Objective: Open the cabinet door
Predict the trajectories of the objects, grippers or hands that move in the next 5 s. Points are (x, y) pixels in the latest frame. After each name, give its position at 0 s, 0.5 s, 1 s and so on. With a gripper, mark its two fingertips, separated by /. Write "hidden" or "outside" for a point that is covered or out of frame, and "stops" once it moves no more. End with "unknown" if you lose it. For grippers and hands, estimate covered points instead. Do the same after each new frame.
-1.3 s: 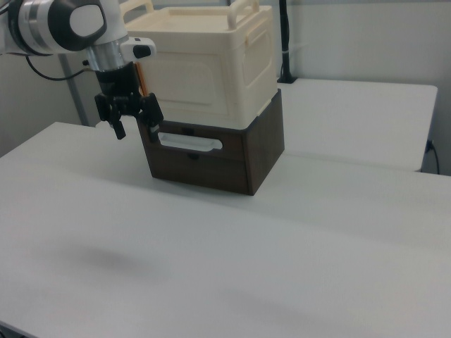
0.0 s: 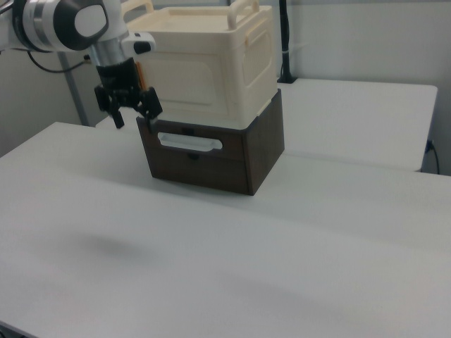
cream cabinet door with orange handle: (180, 82) (180, 82) (180, 82) (180, 82) (180, 82) (178, 84) (176, 86) (175, 88) (173, 93) (172, 97) (173, 100)
gripper: (153, 131)/(123, 127) (148, 94)/(119, 91) (155, 77)/(128, 75) (150, 77)/(128, 76) (151, 76)/(131, 76) (146, 77)/(137, 77) (142, 78)/(137, 78) (134, 92)/(128, 92) (133, 126)/(109, 127) (110, 102)/(81, 105) (117, 65)/(87, 65)

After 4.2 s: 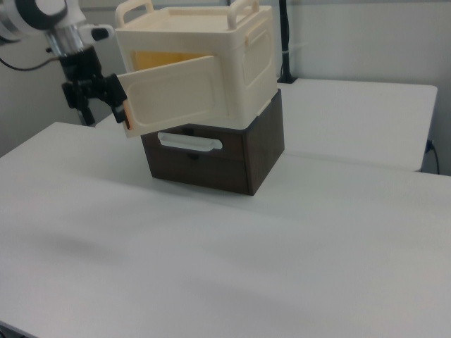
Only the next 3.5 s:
cream cabinet door with orange handle: (172, 96) (173, 98) (174, 101) (180, 104) (189, 107) (199, 111) stops
gripper: (121, 122)/(94, 124) (108, 86)/(78, 87) (124, 63)/(94, 62) (137, 83)/(108, 82) (172, 101)/(143, 98) (170, 134)/(139, 132) (170, 139)/(139, 137) (169, 143)/(139, 139)

